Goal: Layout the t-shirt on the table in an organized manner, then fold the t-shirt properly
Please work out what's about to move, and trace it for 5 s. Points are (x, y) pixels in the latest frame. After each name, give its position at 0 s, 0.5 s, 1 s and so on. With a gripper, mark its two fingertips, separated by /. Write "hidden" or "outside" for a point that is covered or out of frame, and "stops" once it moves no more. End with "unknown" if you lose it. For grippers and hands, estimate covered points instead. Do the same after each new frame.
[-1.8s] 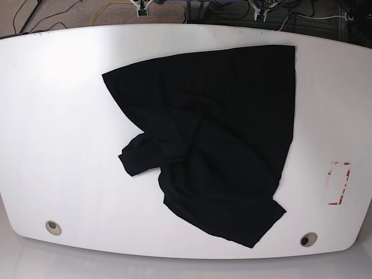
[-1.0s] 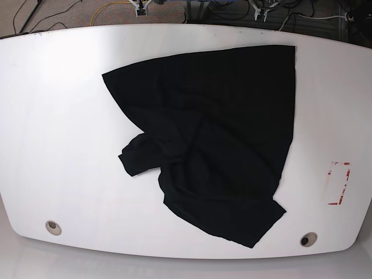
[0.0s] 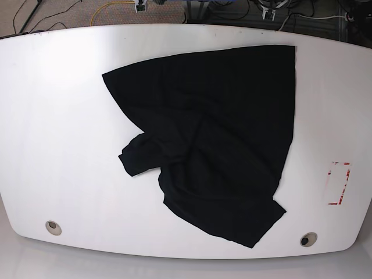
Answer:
robot's left gripper: (271, 8)/(259, 6) outside (269, 3)/(257, 0) (273, 1)/outside outside outside (304, 3)/outside (306, 17)/(290, 13) (311, 37)/(285, 31) (311, 47)/(279, 43) (310, 48)/(278, 46)
robot's right gripper: outside (148, 5)/(146, 5) (148, 2)/(146, 2) outside outside outside outside (118, 7)/(116, 7) (118, 42)/(115, 42) (123, 68)/(107, 67) (126, 100)/(110, 100)

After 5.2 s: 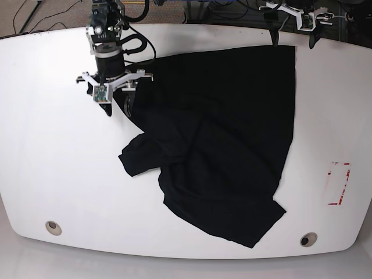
black t-shirt: (214, 133) (214, 133) (214, 133) (214, 133) (214, 133) (219, 131) (221, 131) (221, 131) (221, 131) (224, 129) (228, 127)
robot's left gripper: (311, 50)/(278, 48) (311, 61)/(279, 60) (311, 62)/(279, 61) (312, 62)/(279, 61) (312, 62)/(280, 61) (312, 63)/(280, 61) (312, 66)/(279, 65) (312, 68)/(280, 67) stops
robot's right gripper: (128, 118)/(111, 117) (139, 160)/(123, 161) (148, 189)/(133, 189) (153, 210)/(139, 210) (157, 196)/(144, 194) (181, 185)/(168, 185) (186, 190)/(173, 190) (186, 190)/(172, 190) (188, 184)/(175, 183) (198, 178)/(184, 178) (201, 171)/(195, 172)

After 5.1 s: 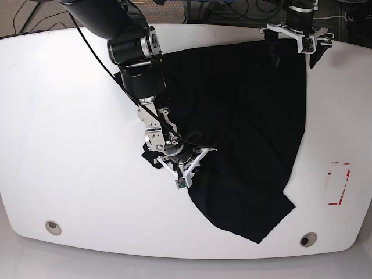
black t-shirt: (229, 127) (226, 127) (222, 128) (216, 128) (214, 128) (214, 128) (214, 128) (214, 128) (212, 128) (208, 128) (201, 131)
robot's left gripper: (311, 69)/(280, 68) (311, 68)/(279, 66) (310, 71)/(279, 69) (315, 64)/(287, 67) (318, 69)/(289, 70) (313, 67)/(286, 68) (312, 60)/(285, 61) (304, 58)/(287, 59) (280, 64)/(278, 63) (283, 62)/(282, 62) (302, 86)/(302, 86)
robot's right gripper: (199, 171)/(198, 171) (188, 178)/(187, 179) (171, 205)/(170, 206) (163, 206)/(161, 206) (160, 201)/(159, 201) (160, 201)/(158, 201) (160, 201)/(158, 201) (160, 201)/(158, 201) (159, 203)/(158, 203) (155, 202)/(154, 203) (124, 224)/(123, 224)

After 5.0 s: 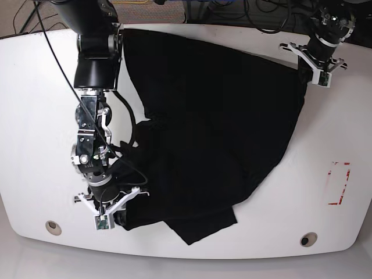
black t-shirt: (201, 131) (201, 124) (222, 159) (244, 227) (238, 259) (223, 211) (219, 151) (220, 141) (220, 133) (221, 125) (224, 122)
robot's left gripper: (302, 86)/(302, 86) (326, 114)/(326, 114) (363, 179)/(362, 179) outside outside outside (362, 131)/(362, 131) (361, 102)/(360, 102) (365, 84)/(364, 84) (367, 76)/(367, 76) outside/(357, 71)
robot's right gripper: (124, 224)/(123, 224) (110, 248)/(109, 248) outside outside outside (69, 229)/(68, 229) (93, 146)/(92, 146) (100, 111)/(99, 111) (100, 102)/(99, 102) (101, 96)/(99, 96) (115, 89)/(93, 90)

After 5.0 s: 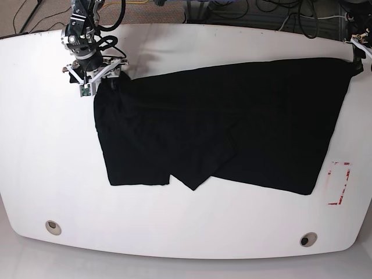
robot's left gripper: outside/(357, 71) outside/(355, 71) outside/(355, 71) outside/(356, 76) outside/(356, 76) outside/(356, 76) outside/(356, 76) (370, 88)/(351, 85) (371, 96)/(352, 94) (370, 103)/(351, 100) outside/(353, 107)
robot's right gripper: (115, 89)/(93, 90) (109, 94)/(86, 94) (100, 97)/(77, 96) (111, 131)/(88, 129) (141, 148)/(119, 150) (152, 159)/(131, 160) (150, 160)/(130, 161) (112, 163)/(91, 161) (98, 139)/(78, 135) (109, 138)/(90, 135) (112, 144)/(93, 140)

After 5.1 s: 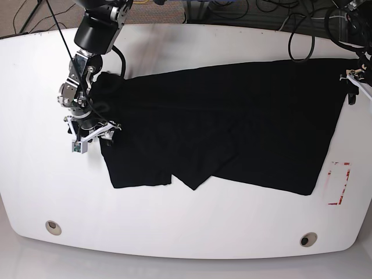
robot's left gripper: (371, 109)/(352, 106) (370, 120)/(350, 117) (368, 130)/(350, 129) (353, 151)/(336, 152) (336, 163)/(320, 166) (326, 169)/(311, 173) (325, 170)/(310, 174) (334, 167)/(319, 171) (320, 171)/(305, 174) (310, 172)/(309, 172) (314, 174)/(313, 174)
robot's right gripper: (112, 144)/(93, 140) (113, 144)/(98, 140) (111, 142)/(106, 141) (110, 141)/(109, 141) (110, 141)/(109, 141) (110, 142)/(109, 141) (110, 142)/(109, 141) (111, 142)/(109, 141) (110, 142)/(109, 142) (110, 142)/(109, 142) (107, 141)/(106, 141)

